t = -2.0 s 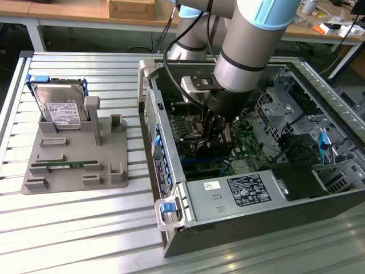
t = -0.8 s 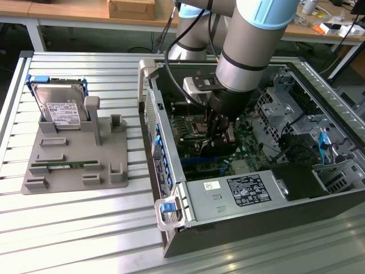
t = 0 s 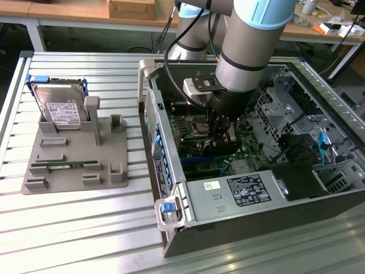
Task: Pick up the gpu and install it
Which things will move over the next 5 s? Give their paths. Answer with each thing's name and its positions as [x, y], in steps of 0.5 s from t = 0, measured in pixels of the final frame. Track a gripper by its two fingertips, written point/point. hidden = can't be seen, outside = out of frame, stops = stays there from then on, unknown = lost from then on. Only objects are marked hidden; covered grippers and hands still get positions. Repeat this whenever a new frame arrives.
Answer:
black graphics card: [220, 148] [219, 147] [215, 148] [213, 148] stops
gripper: [211, 143]/[213, 148] [211, 142]/[213, 147] [206, 142]/[208, 148] [204, 143]/[206, 148] [203, 143]/[205, 148] [204, 144]/[206, 150] stops

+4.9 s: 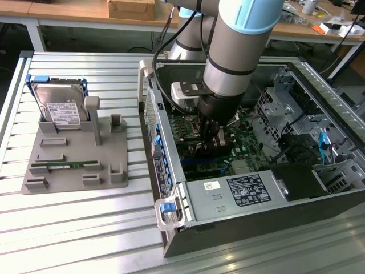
gripper: [202, 146]/[204, 152] [202, 146]/[204, 152] [202, 147]/[204, 152] [202, 147]/[204, 153] [201, 146]/[204, 154] [201, 145]/[205, 155] [203, 137]/[207, 148] [206, 130]/[208, 135] [216, 132]/[217, 132] [218, 132]/[218, 132] [204, 133]/[205, 133]

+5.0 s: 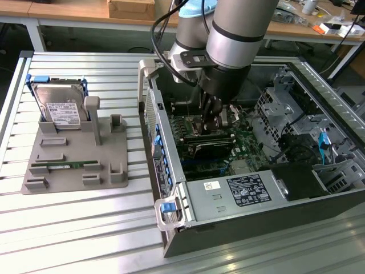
gripper: [204, 133]/[205, 133] [203, 133]/[203, 133] [202, 134]/[202, 134] [198, 137]/[198, 137] [196, 139]/[196, 139] [194, 142]/[194, 142] [192, 143]/[192, 144] [191, 146]/[191, 146] [191, 145]/[191, 146] [198, 141]/[199, 142] [211, 138]/[211, 138]

